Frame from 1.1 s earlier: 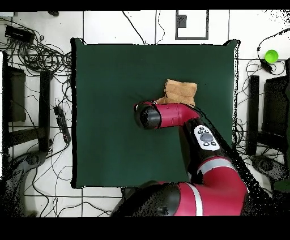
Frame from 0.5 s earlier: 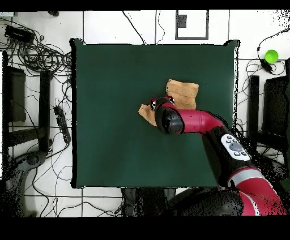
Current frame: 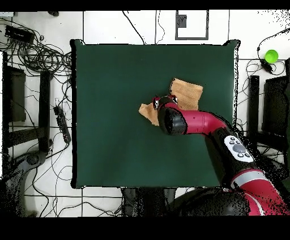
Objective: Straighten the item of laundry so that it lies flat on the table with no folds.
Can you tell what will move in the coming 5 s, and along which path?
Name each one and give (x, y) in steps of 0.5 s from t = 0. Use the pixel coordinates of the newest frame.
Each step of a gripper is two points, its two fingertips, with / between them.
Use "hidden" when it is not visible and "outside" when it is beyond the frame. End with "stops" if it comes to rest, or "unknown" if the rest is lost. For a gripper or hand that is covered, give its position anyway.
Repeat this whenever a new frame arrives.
gripper: (158, 95)/(166, 93) (151, 90)/(159, 89) (145, 87)/(153, 86) (137, 99)/(145, 98) (129, 110)/(137, 108) (126, 108)/(134, 105) (127, 109)/(134, 105) (127, 109)/(134, 105) (129, 110)/(136, 106) (138, 111)/(146, 107) (142, 109)/(147, 107)

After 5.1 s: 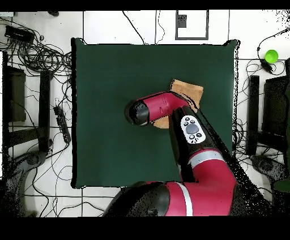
tan towel: (173, 107) (173, 107) (173, 107) (174, 107) (176, 105) (180, 98) (184, 89) (186, 77) (181, 77) (173, 79) (170, 81)
gripper: (142, 110)/(146, 107) (144, 108)/(144, 108) (144, 108)/(144, 108) (143, 109)/(144, 109) (143, 107)/(143, 106) (146, 85)/(146, 85) (168, 72)/(168, 72) (186, 62)/(186, 62) (179, 60)/(179, 60) (168, 64)/(168, 64) (166, 65)/(166, 65)

